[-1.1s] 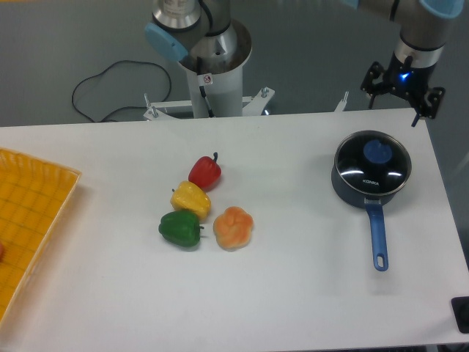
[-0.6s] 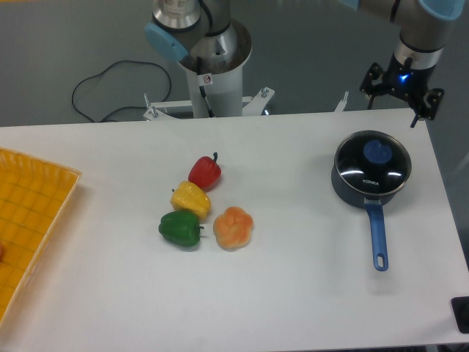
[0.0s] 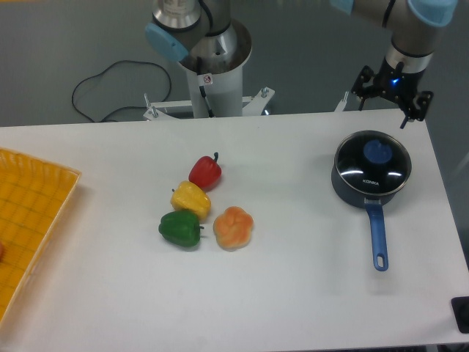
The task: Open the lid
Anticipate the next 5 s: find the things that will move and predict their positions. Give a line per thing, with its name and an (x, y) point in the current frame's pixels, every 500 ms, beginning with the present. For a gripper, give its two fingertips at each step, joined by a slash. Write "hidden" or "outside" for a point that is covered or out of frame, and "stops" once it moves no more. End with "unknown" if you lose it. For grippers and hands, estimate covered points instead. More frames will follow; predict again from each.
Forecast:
gripper: (401, 125)/(362, 108) (395, 126)/(356, 112) (395, 131)/(356, 117) (396, 144)/(358, 130) (392, 150)/(355, 135) (399, 150)/(362, 136) (397, 153)/(360, 138) (398, 155)/(361, 140) (398, 157)/(361, 141) (397, 160)/(360, 145) (394, 162)/(358, 146)

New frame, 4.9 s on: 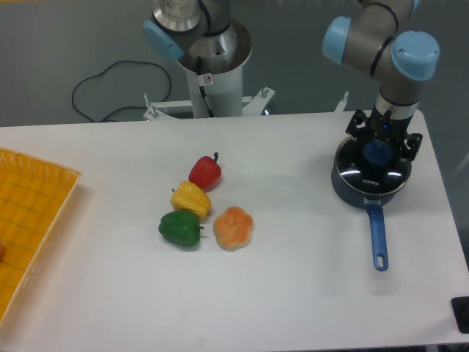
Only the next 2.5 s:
glass lid with blue knob: (373, 162) (373, 162) (373, 162) (373, 161) (375, 158) (378, 152)
gripper: (394, 162)/(358, 147) (393, 162)/(357, 146) (391, 161)/(360, 147) (387, 160)/(364, 150) (390, 156)/(370, 147) (390, 147)/(370, 138)

